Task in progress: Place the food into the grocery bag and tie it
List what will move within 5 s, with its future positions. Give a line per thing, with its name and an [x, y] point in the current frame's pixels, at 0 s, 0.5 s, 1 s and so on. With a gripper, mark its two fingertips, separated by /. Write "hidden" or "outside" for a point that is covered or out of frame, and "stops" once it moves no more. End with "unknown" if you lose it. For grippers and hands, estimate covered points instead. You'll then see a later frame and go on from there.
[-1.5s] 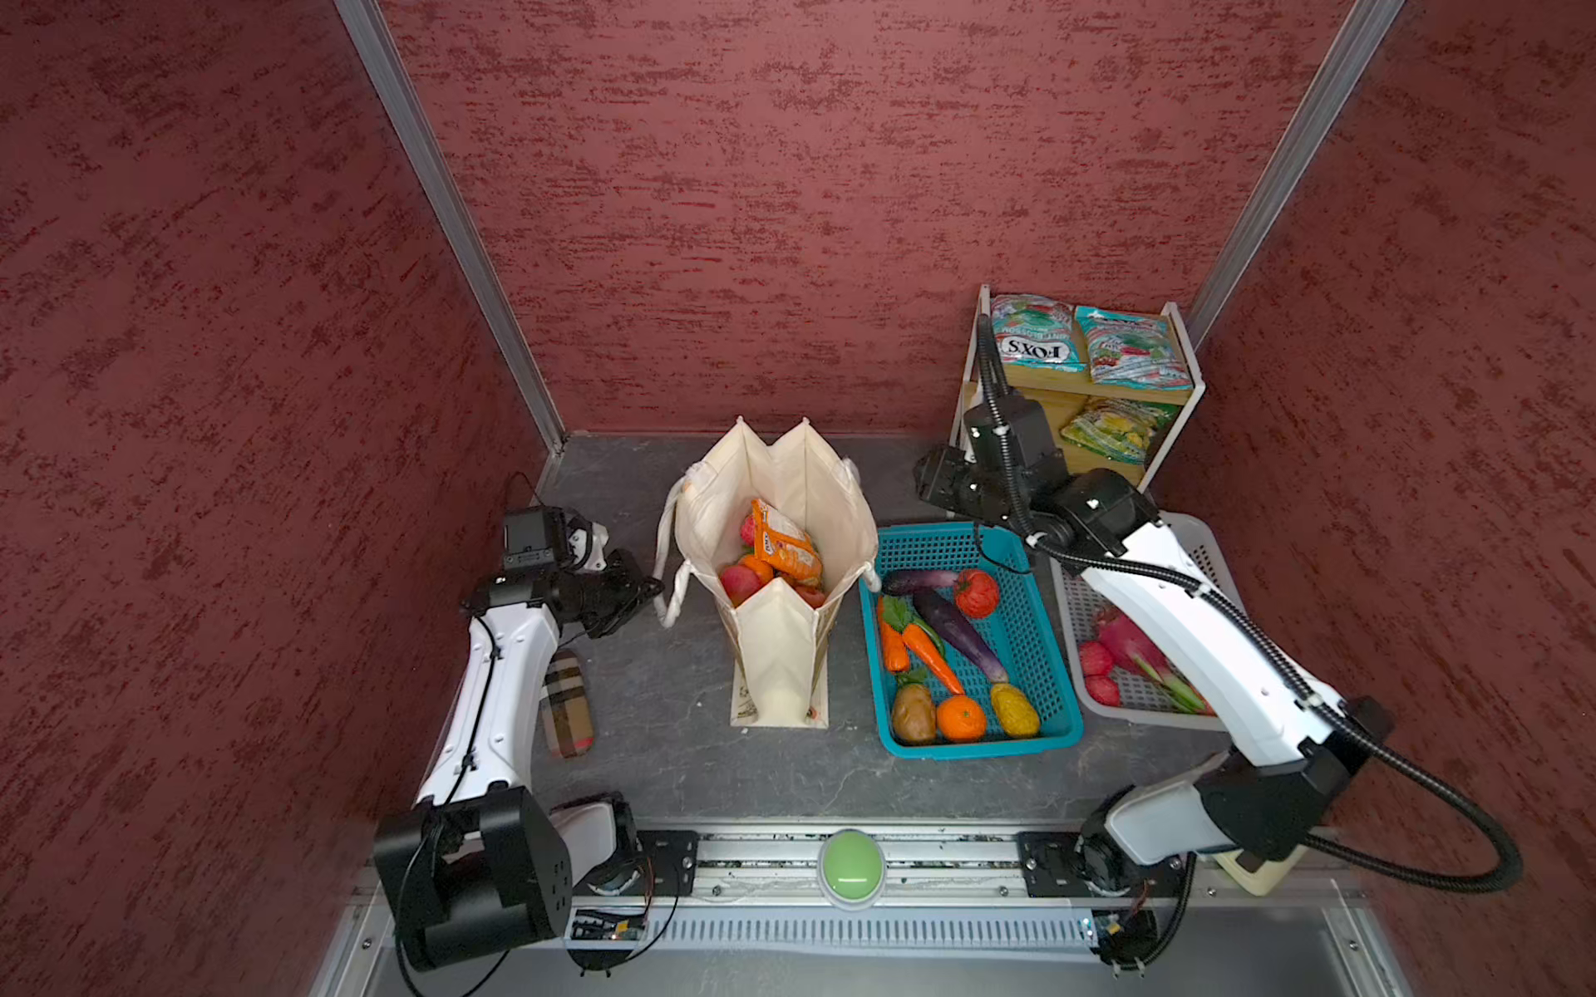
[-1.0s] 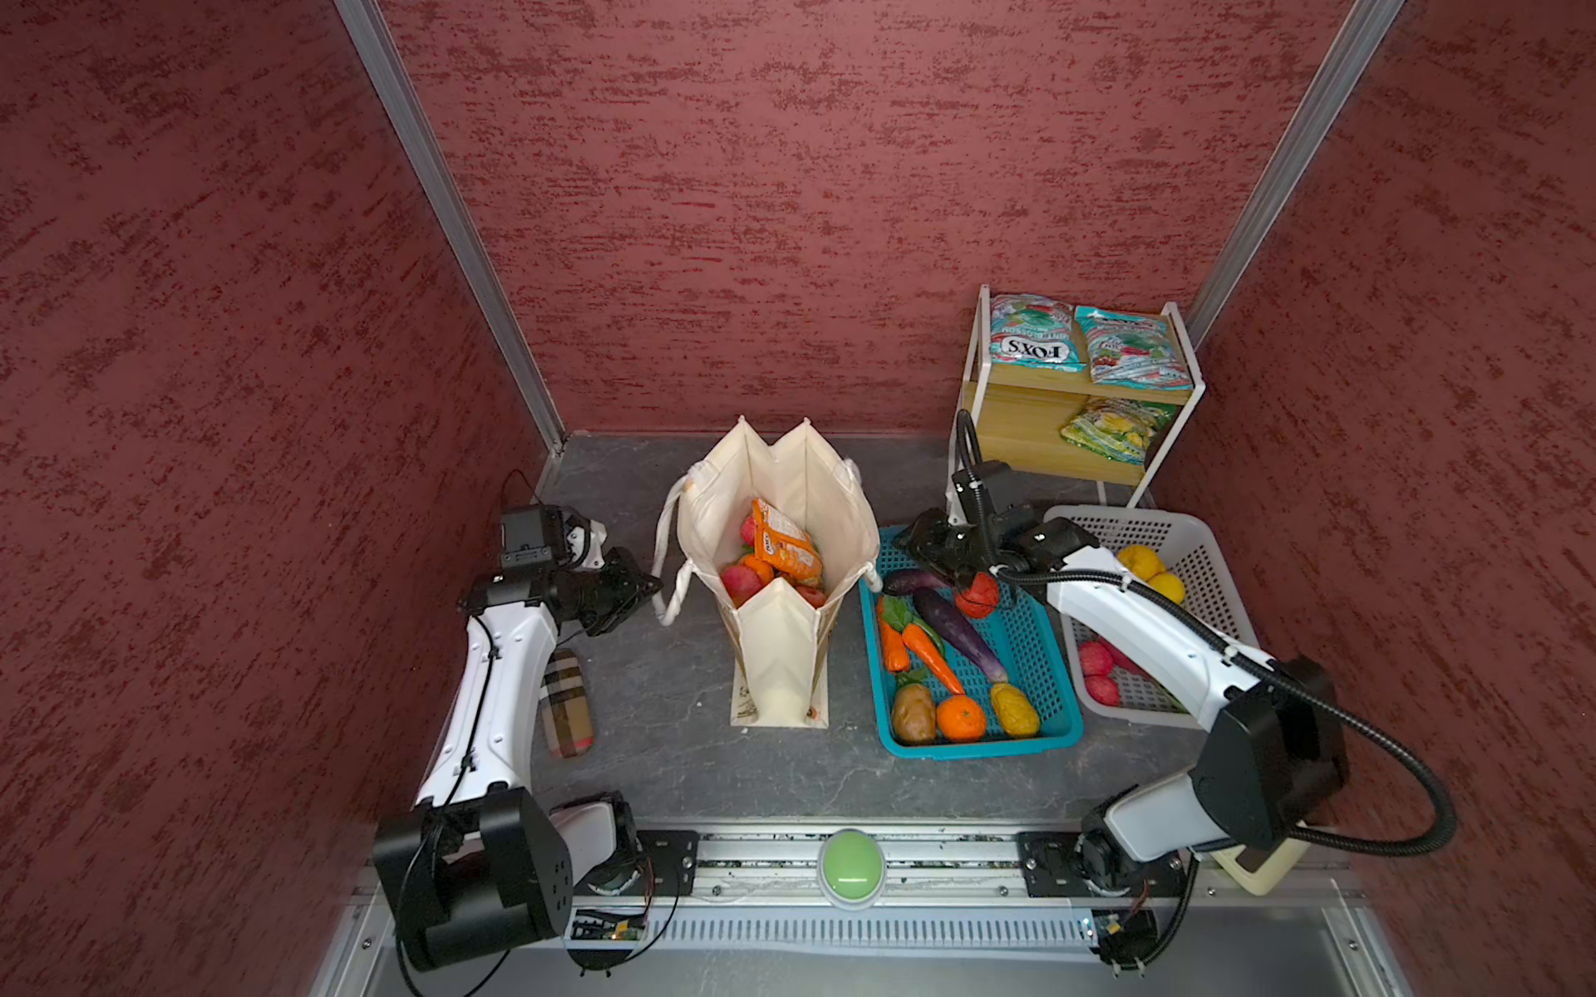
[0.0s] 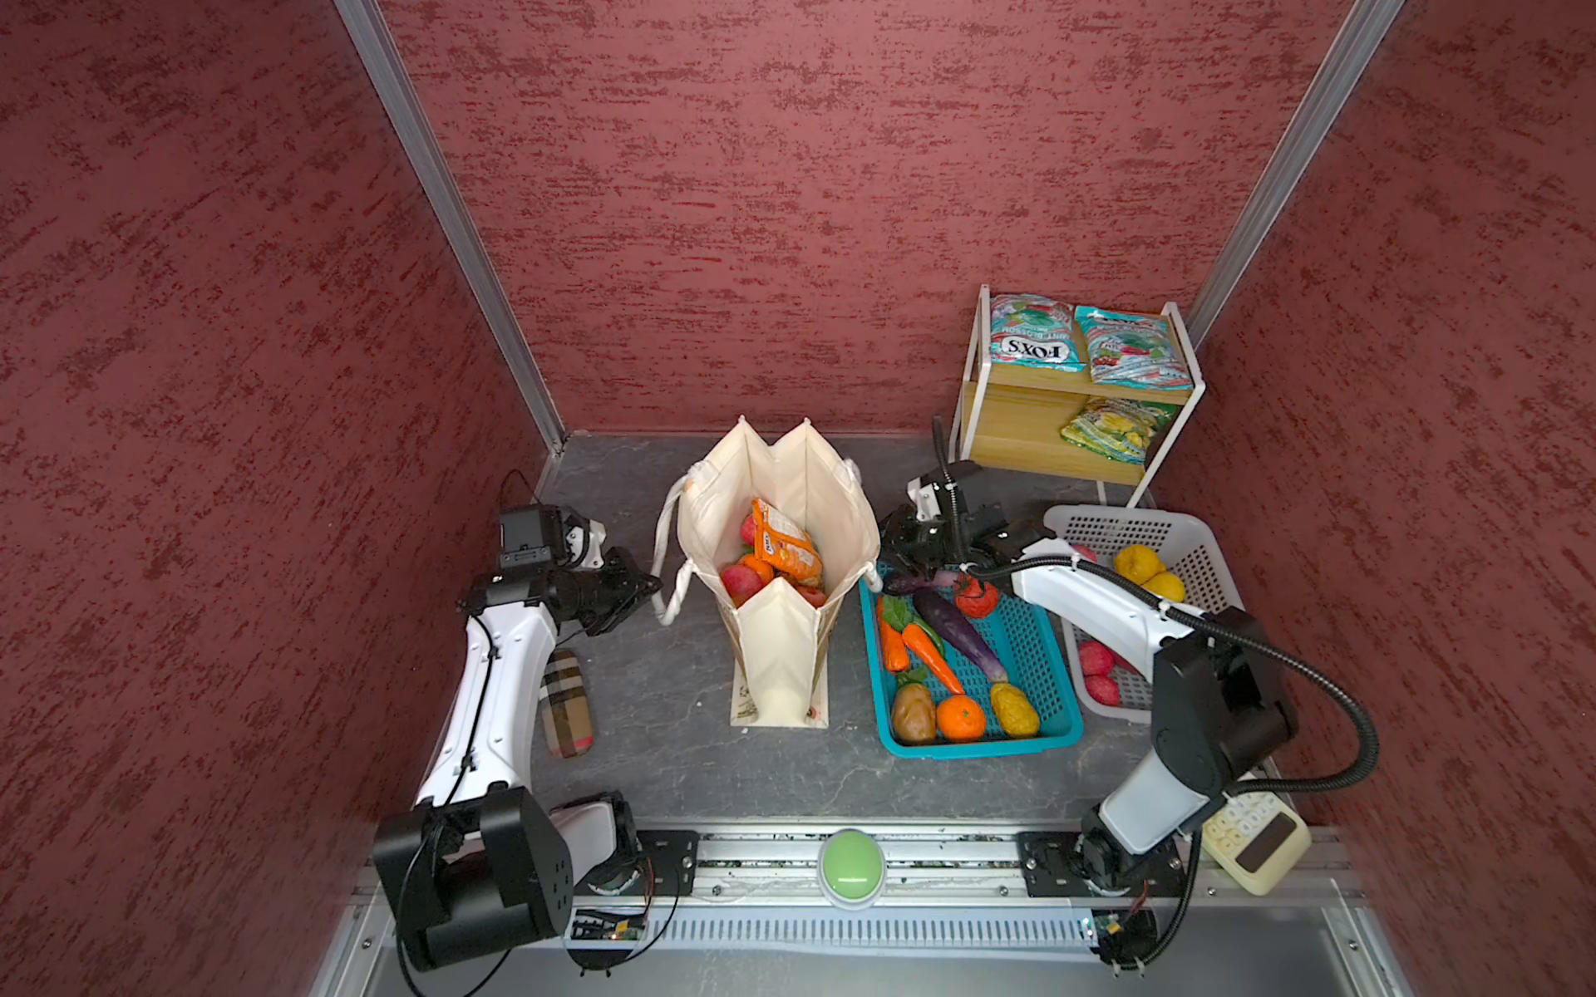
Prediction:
robot's left gripper: [657, 587]/[660, 584] [658, 586]/[661, 583] [647, 567]/[650, 564] [626, 532]/[629, 529] [670, 464]/[674, 462] [752, 430]/[756, 428] [774, 430]/[778, 428] [776, 433]/[780, 431] [783, 434]/[786, 433] [778, 459]/[785, 456] [745, 469]/[777, 457]
robot's right gripper: [857, 541]/[868, 551] [860, 551]/[864, 556] [882, 552]/[884, 555] [922, 505]/[925, 507] [893, 446]/[895, 448] [806, 443]/[809, 444] [766, 454]/[768, 455] [748, 452]/[750, 453] [740, 461]/[742, 462] [747, 435]/[748, 436] [753, 422]/[755, 423]

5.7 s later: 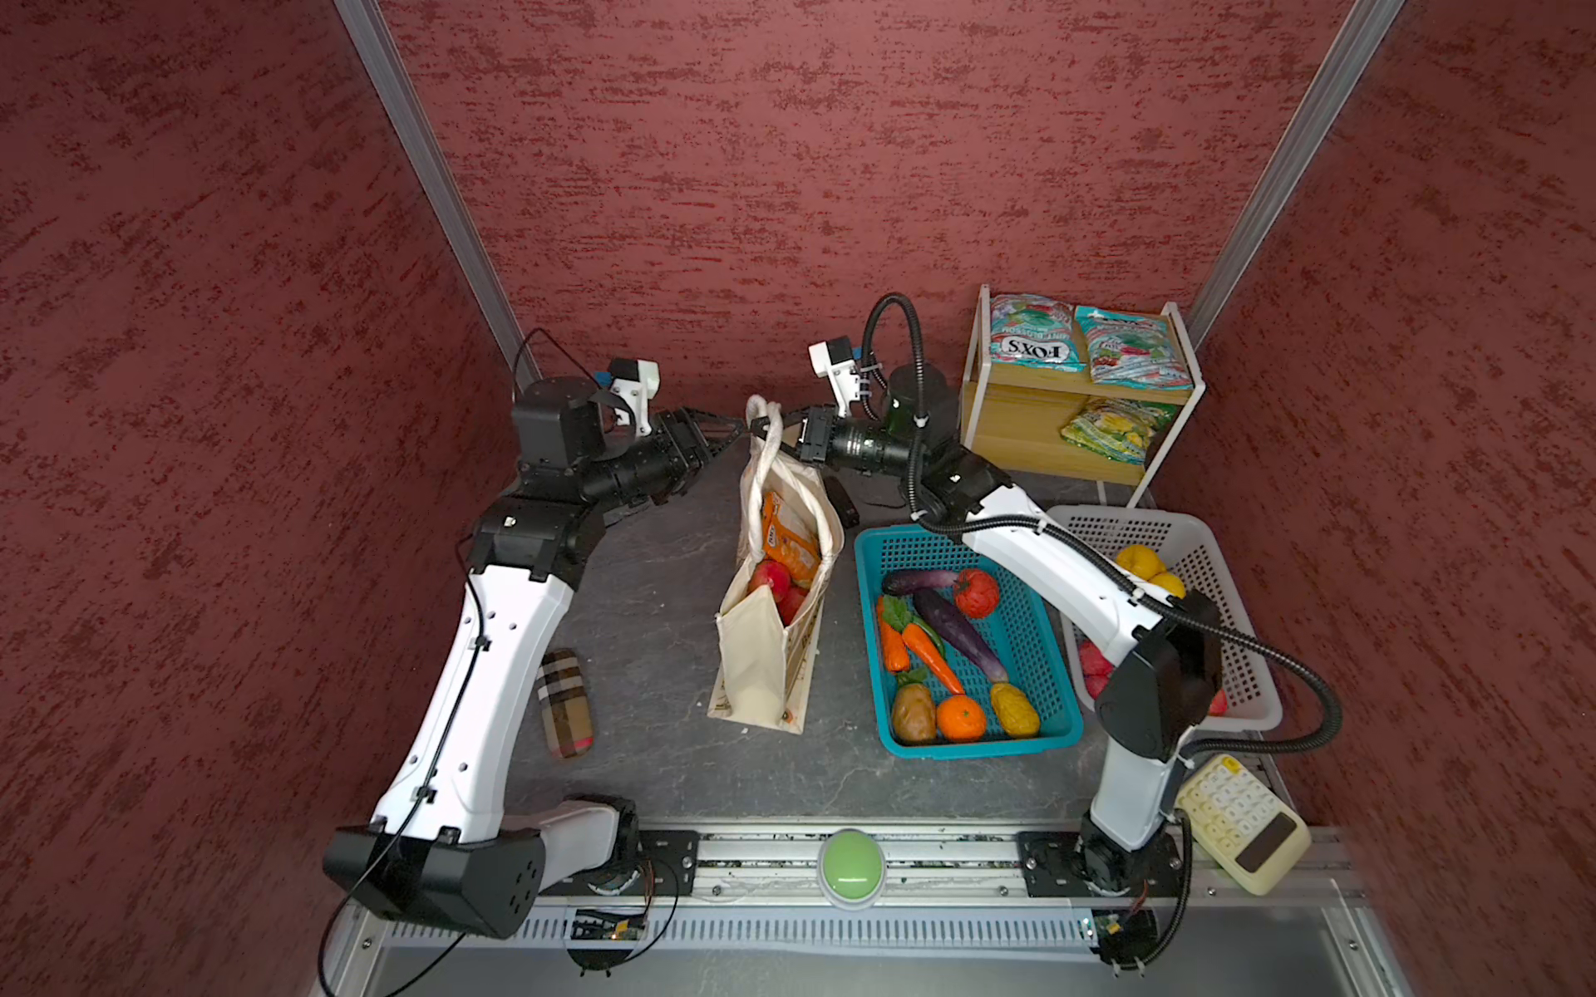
robot's left gripper: [728, 443]/[744, 424] [744, 443]/[762, 422] [757, 440]/[770, 425] [758, 451]/[768, 441] [768, 453]/[782, 440] [782, 446]/[785, 443] [782, 440]/[785, 437] [797, 440]/[800, 438] [826, 448]/[830, 445] stops
robot's right gripper: [754, 425]/[756, 426] [755, 443]/[756, 443] [751, 458]/[753, 459] [752, 467]/[753, 467] [751, 474]/[753, 474] [758, 479]/[761, 480] [790, 480]/[803, 479] [832, 482]/[842, 482] [843, 490]/[849, 491] [833, 461]/[837, 461] [812, 471]/[817, 470]

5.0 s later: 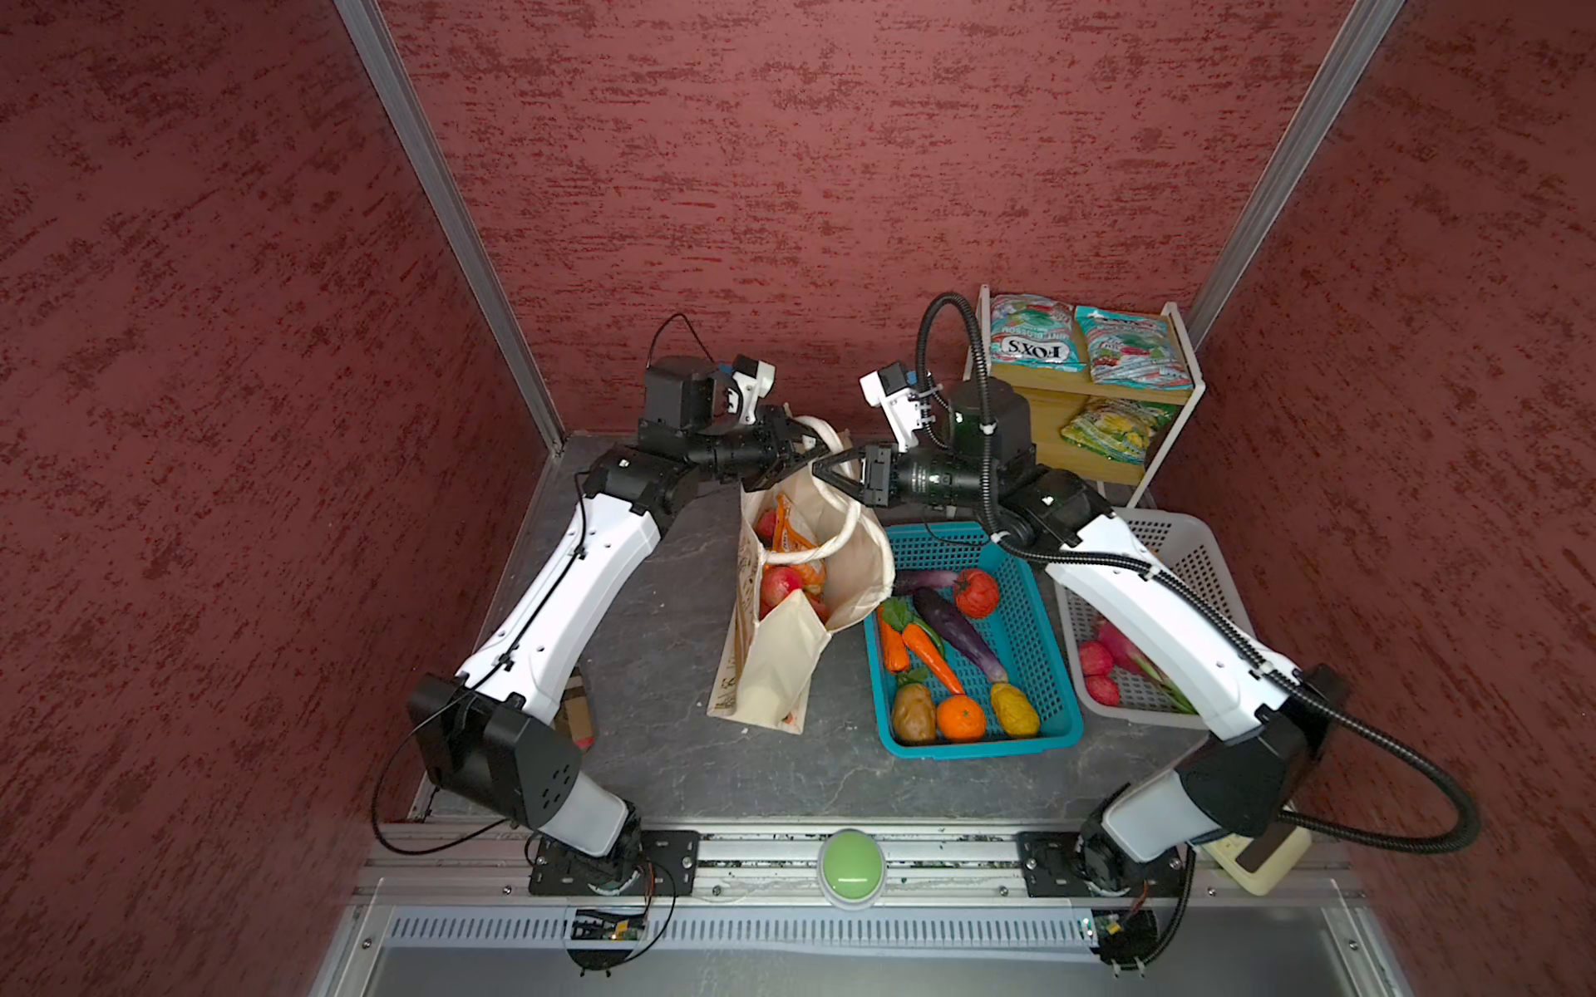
robot's left gripper: [829, 444]/[832, 442] [820, 424]/[822, 421] [820, 419]/[821, 415] [823, 416]/[824, 412] [828, 418]/[829, 415] [826, 432]/[827, 429] [821, 439]/[822, 436] [820, 440]/[822, 437] [812, 450]/[816, 448] [804, 456]/[808, 455] [792, 453]/[796, 452]
robot's right gripper: [812, 470]/[818, 469] [884, 423]/[899, 421] [835, 490]/[841, 488] [814, 507]/[817, 502] [799, 496]/[798, 484] [802, 489]/[795, 476] [807, 487]/[797, 474] [808, 486]/[796, 474] [806, 487]/[793, 476] [798, 489]/[788, 483] [794, 492]/[786, 487]

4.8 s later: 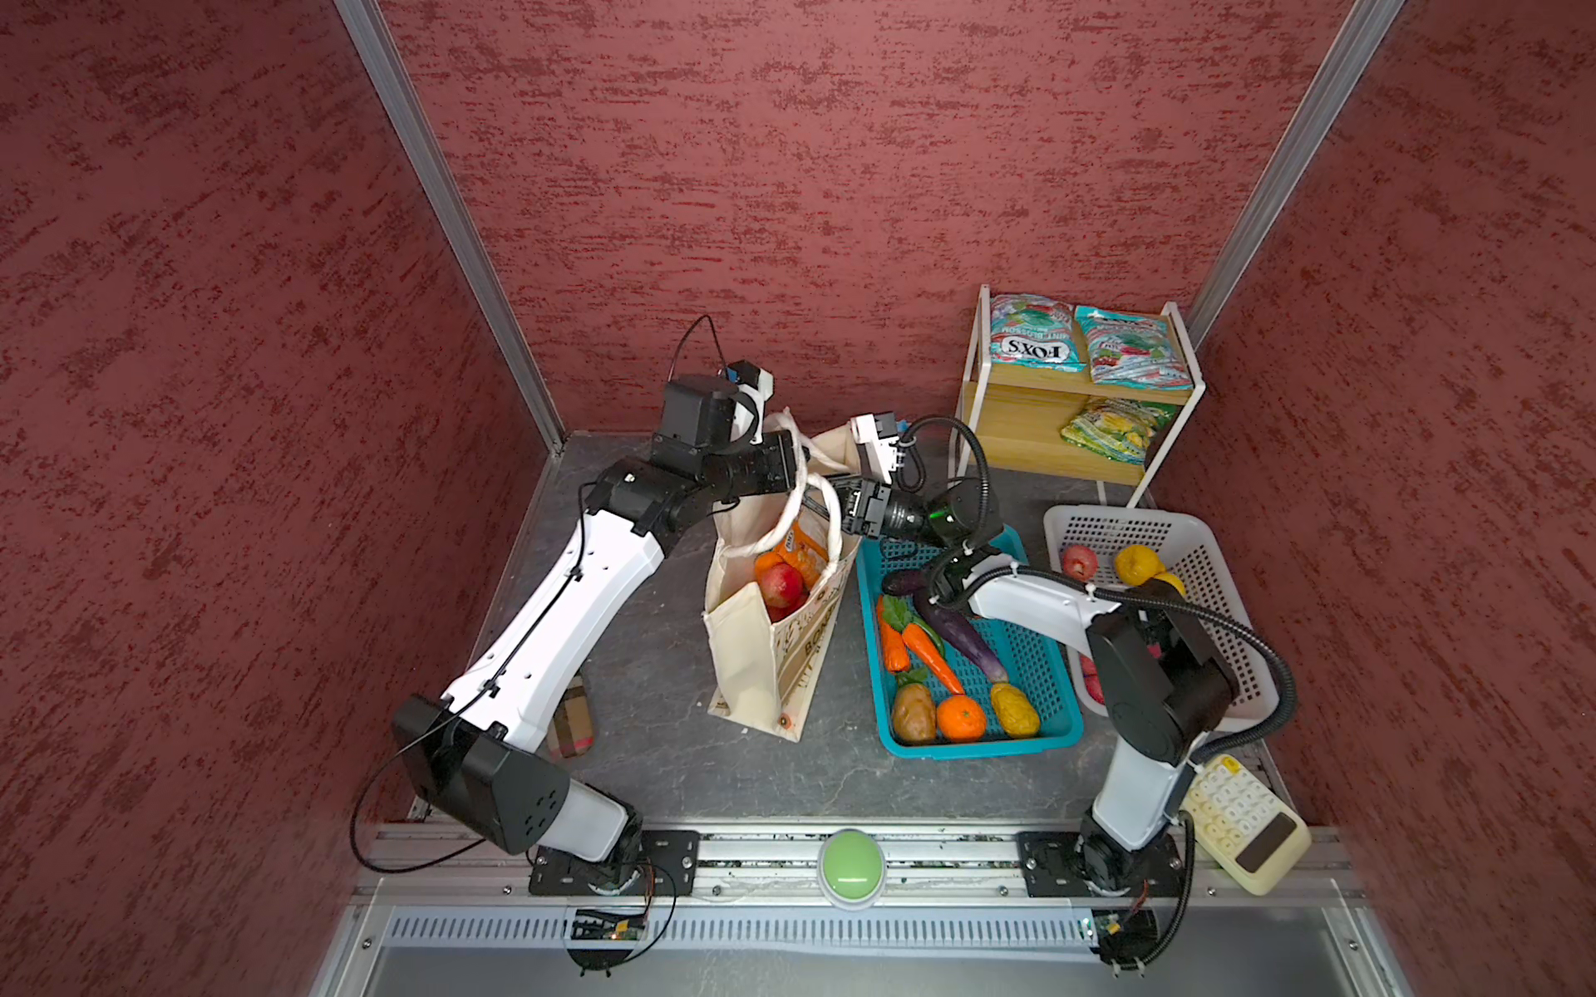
robot's left gripper: [800, 456]/[804, 455] [784, 454]/[788, 453] [782, 451]/[787, 450] [777, 448]/[782, 448] [772, 453]/[777, 452] [762, 460]/[766, 459] [756, 462]/[760, 460] [754, 459]/[758, 458] [748, 466]/[751, 464] [733, 469]/[735, 467] [729, 488]/[732, 486]
robot's right gripper: [794, 489]/[787, 486] [796, 495]/[787, 488] [792, 491]/[784, 485] [777, 491]/[772, 488] [767, 497]/[766, 496] [764, 505]/[763, 503] [765, 512]/[765, 510] [763, 501]/[764, 499] [764, 499]/[766, 498] [773, 496]/[775, 493] [789, 494]/[792, 492]

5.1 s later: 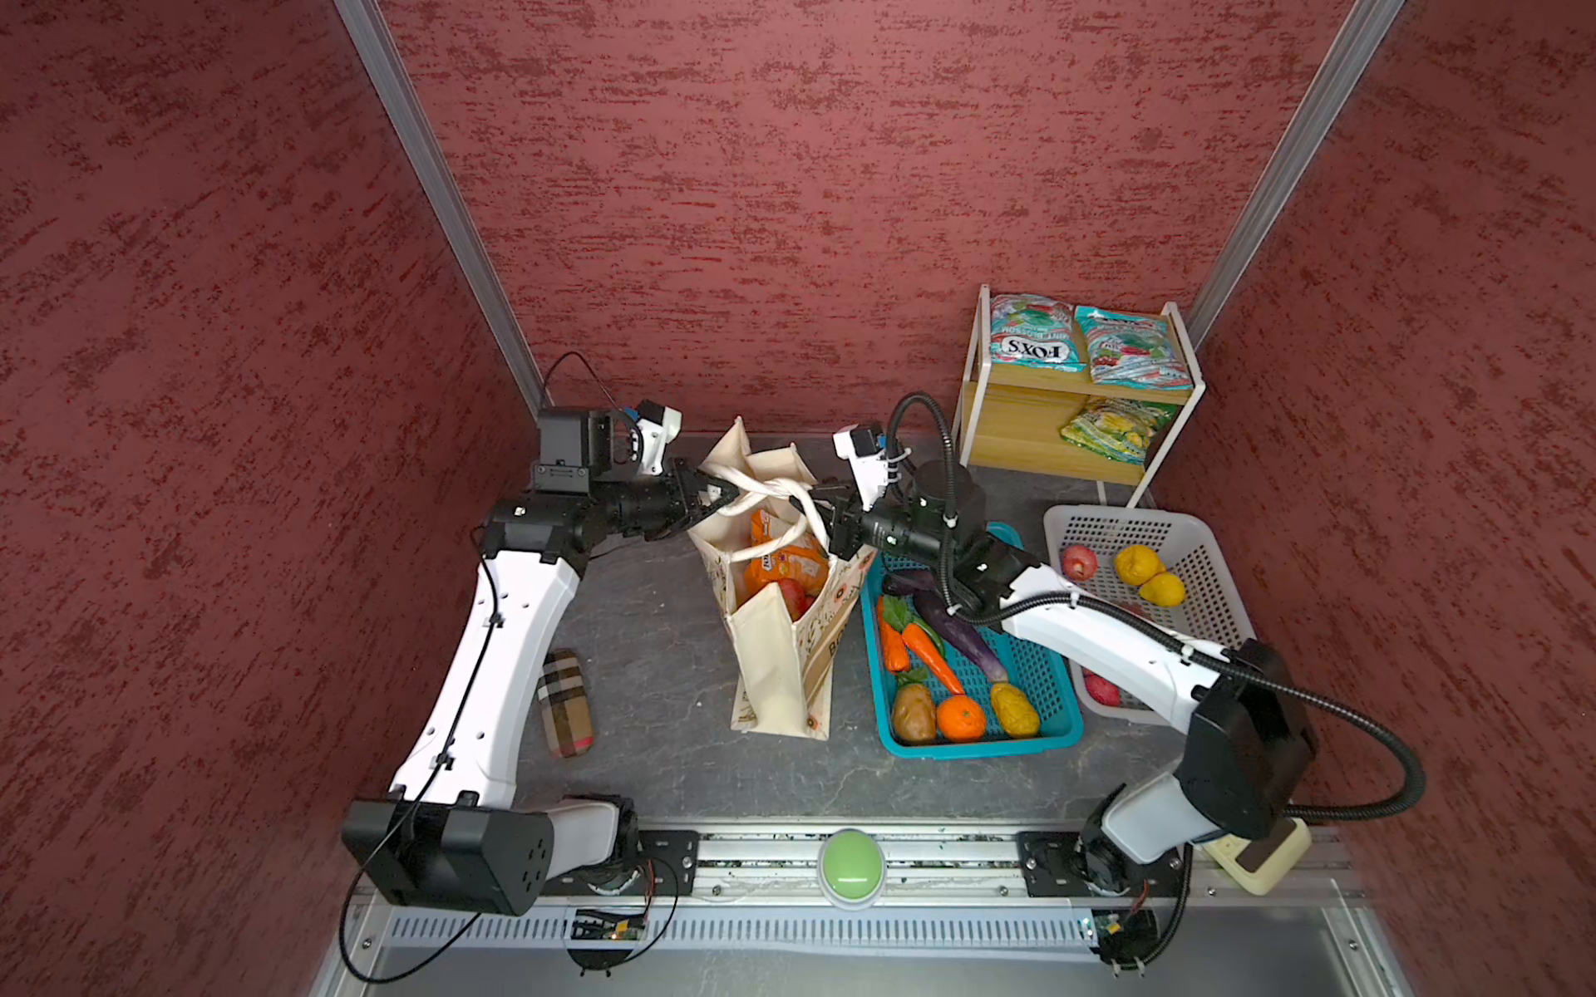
robot's left gripper: [729, 493]/[732, 491] [692, 493]/[695, 491] [657, 503]/[660, 500] [638, 530]/[641, 527] [634, 532]/[636, 528] [630, 532]/[632, 528] [650, 513]/[652, 509] [685, 477]/[688, 475] [684, 477]/[687, 475] [698, 451]/[702, 449] [678, 461]/[689, 455]
robot's right gripper: [795, 493]/[797, 491] [857, 471]/[860, 470] [880, 490]/[882, 489] [909, 511]/[913, 510] [910, 516]/[913, 515] [908, 518]/[911, 517] [916, 511]/[919, 509] [909, 492]/[912, 491] [891, 492]/[894, 490] [870, 480]/[873, 478] [860, 487]/[865, 482]

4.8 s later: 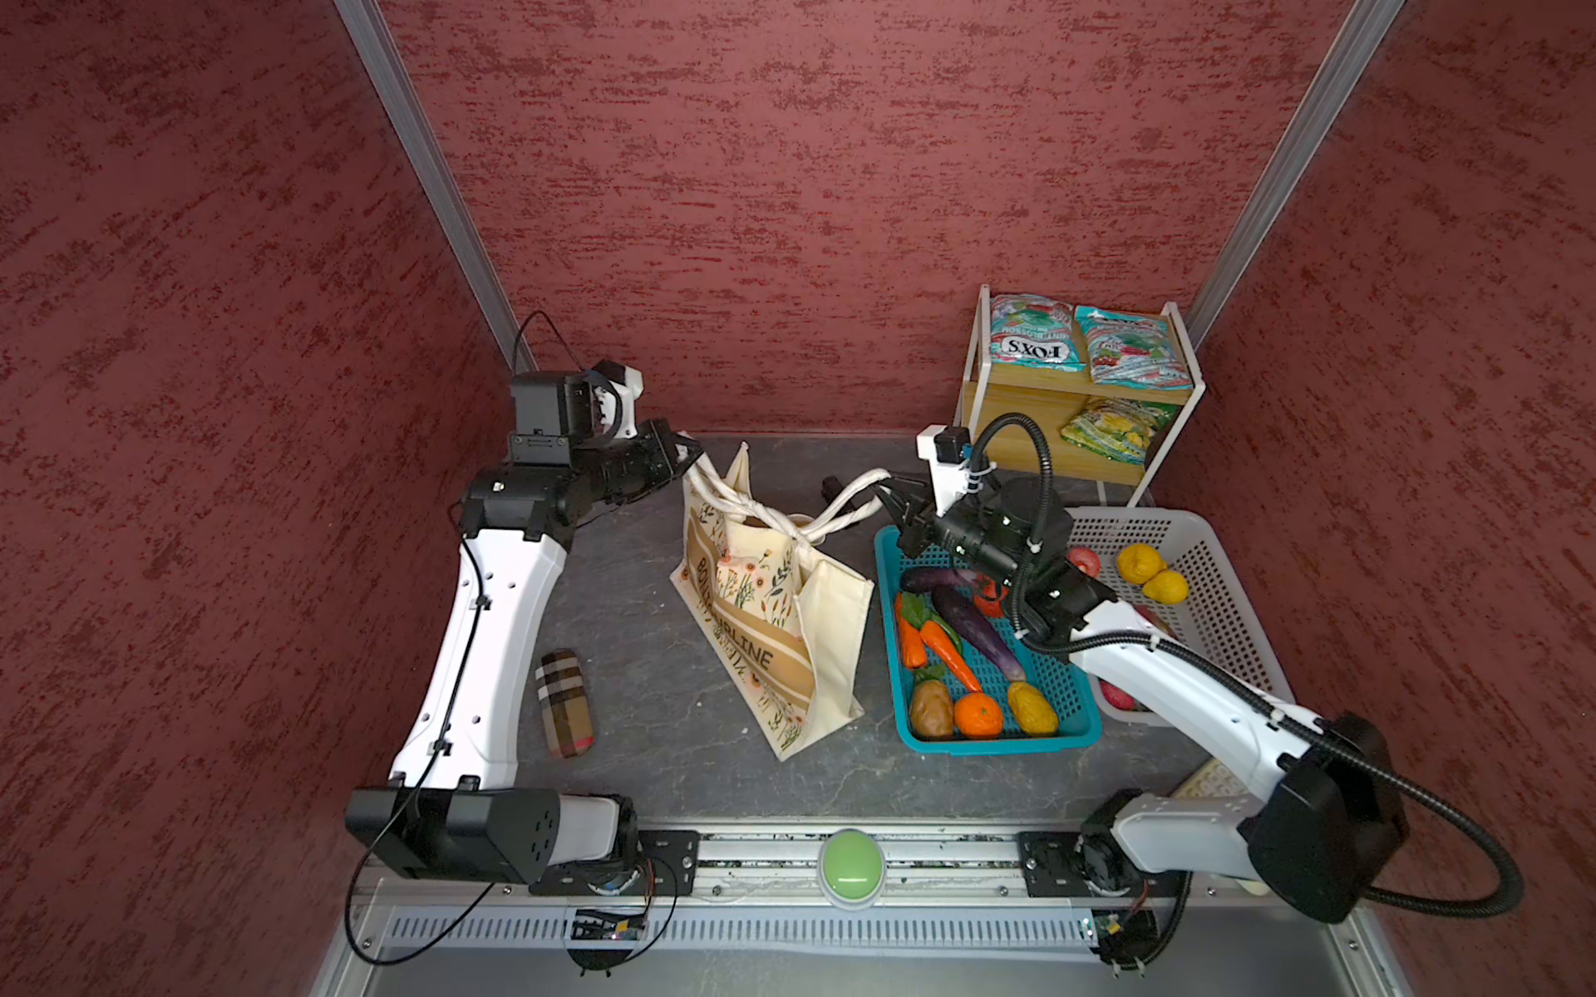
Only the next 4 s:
robot's left gripper: [696, 451]/[700, 449] [656, 473]/[690, 453] [572, 510]/[626, 469] [522, 554]/[581, 510] [570, 586]/[630, 556] [574, 571]/[634, 545] [591, 571]/[649, 553] [617, 559]/[676, 551] [619, 555]/[678, 549]
robot's right gripper: [864, 482]/[867, 480] [856, 500]/[873, 485] [859, 542]/[898, 502] [956, 516]/[1016, 502] [1062, 551]/[1123, 573] [1078, 560]/[1139, 585] [1060, 542]/[1119, 560] [1048, 544]/[1107, 556] [1045, 544]/[1103, 554]

